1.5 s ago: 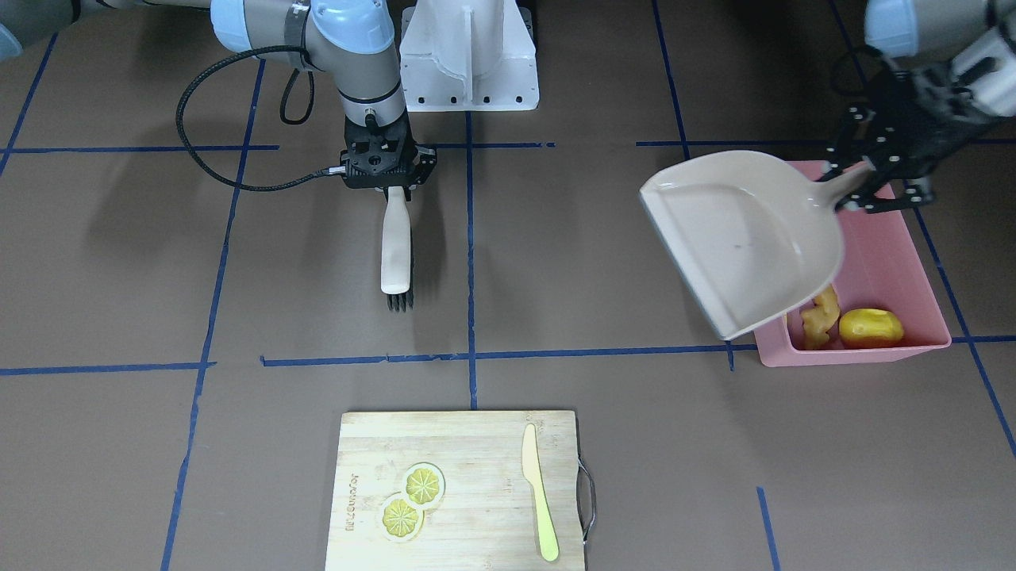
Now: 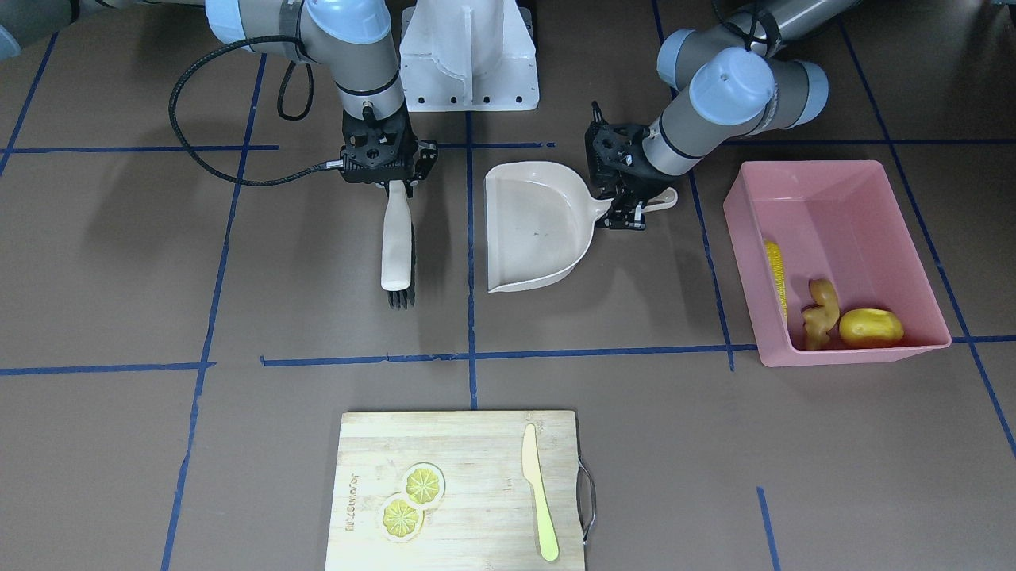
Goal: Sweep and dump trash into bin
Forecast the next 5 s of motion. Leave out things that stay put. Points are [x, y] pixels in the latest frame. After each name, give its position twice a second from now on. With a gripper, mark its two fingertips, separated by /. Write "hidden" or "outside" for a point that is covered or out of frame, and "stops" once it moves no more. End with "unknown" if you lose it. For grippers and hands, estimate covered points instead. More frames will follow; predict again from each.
white hand brush with black bristles: [397, 241] [397, 241] [396, 242] [378, 251] [360, 260] [311, 275] [244, 284] [146, 264] [48, 244] [28, 245] [19, 247]
robot's left gripper: [599, 227]/[597, 210] [587, 236]/[585, 217] [590, 249]/[584, 200] [640, 269]/[620, 218] [804, 275]/[756, 228] outside/[988, 223] outside outside stops
robot's right gripper: [411, 198]/[395, 199] [410, 198]/[395, 199] [410, 198]/[394, 199] [402, 199]/[386, 200] [378, 209]/[362, 210] [328, 224]/[311, 226] [261, 235]/[242, 238] [150, 238]/[131, 242] [76, 204]/[58, 205] [49, 199]/[32, 200] [43, 210]/[26, 210]

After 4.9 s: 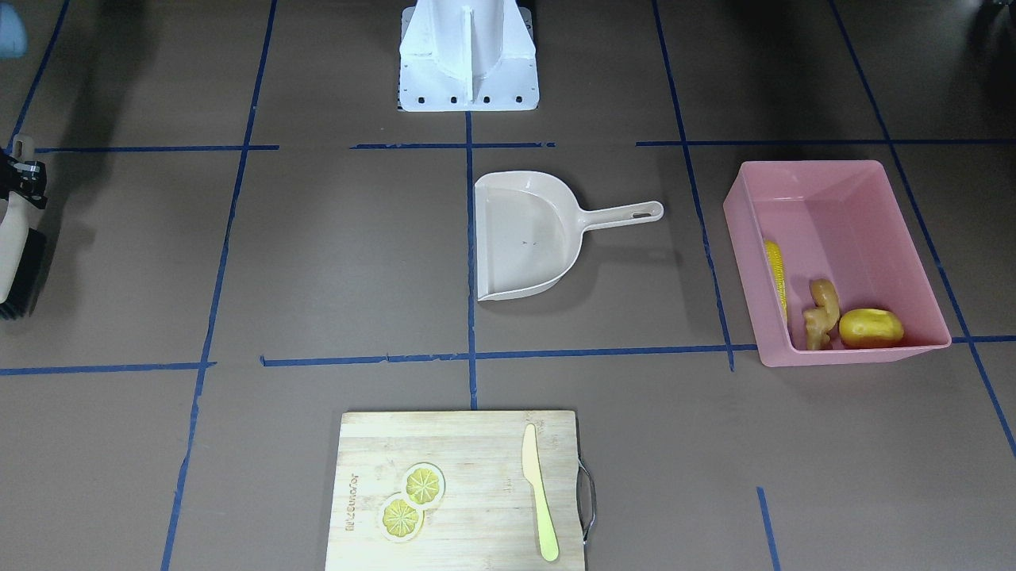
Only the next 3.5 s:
robot's right gripper: [43, 208]/[26, 208] [53, 208]/[26, 209] [16, 188]/outside outside outside outside outside outside

